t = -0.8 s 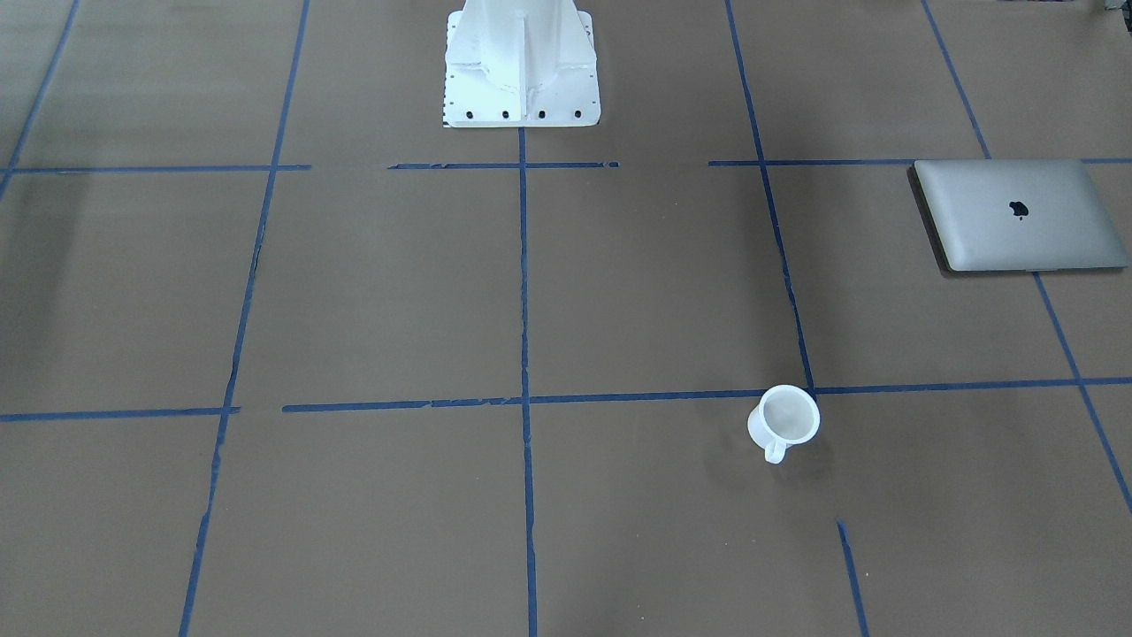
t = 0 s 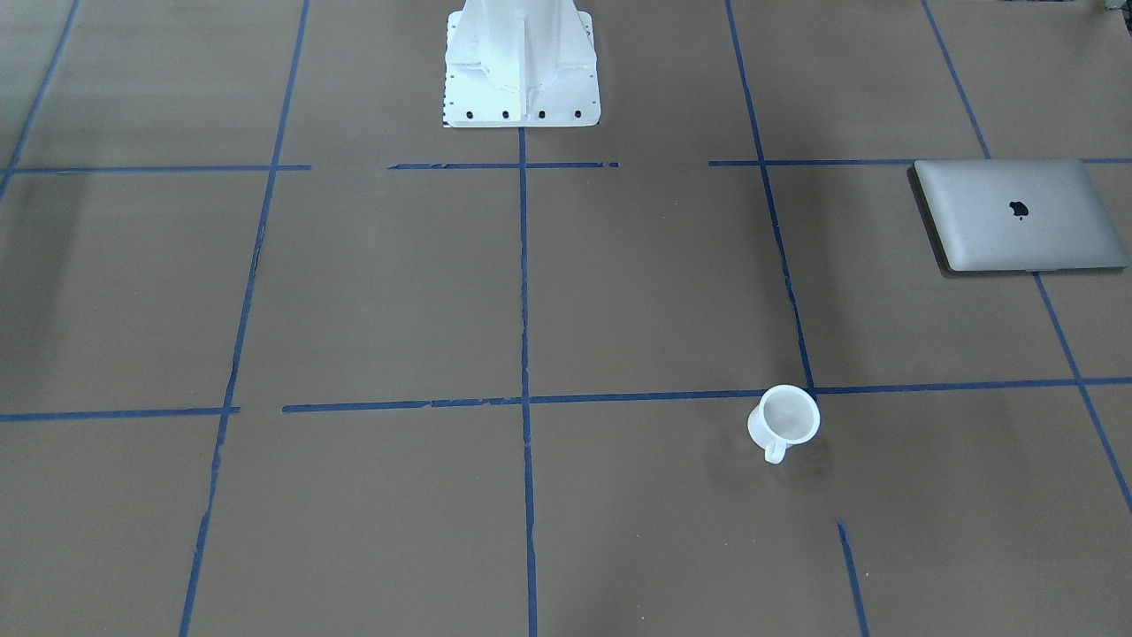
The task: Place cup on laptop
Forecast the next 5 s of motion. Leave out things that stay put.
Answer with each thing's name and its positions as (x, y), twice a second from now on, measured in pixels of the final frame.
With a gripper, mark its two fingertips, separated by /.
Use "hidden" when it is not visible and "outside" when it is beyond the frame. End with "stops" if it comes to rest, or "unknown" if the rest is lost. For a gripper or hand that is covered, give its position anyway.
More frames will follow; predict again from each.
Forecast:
white cup: (782, 421) (782, 421) (782, 421) (782, 421) (782, 421) (782, 420) (832, 395) (941, 300) (1035, 220) (1047, 209) (1054, 201)
robot's left gripper: outside (1027, 318)/(961, 297) (856, 401)/(788, 381) (825, 451)/(755, 433) (806, 469)/(742, 453) (777, 465)/(756, 459) (826, 453)/(813, 450) (931, 352)/(919, 349) (1040, 255)/(1029, 253) (1063, 235)/(1053, 235) (1076, 238)/(1066, 238)

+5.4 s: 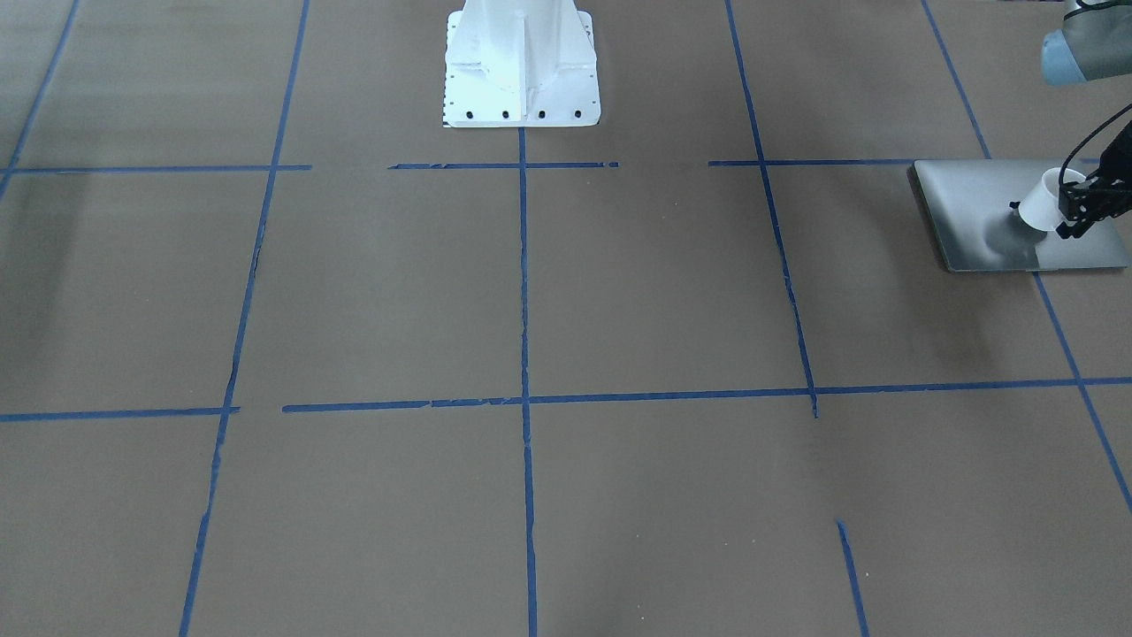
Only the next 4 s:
robot's left gripper: (1069, 236)/(1060, 237) (1052, 233)/(1042, 233) (1074, 228)/(1025, 226) (1130, 205)/(1074, 198) outside outside outside stops

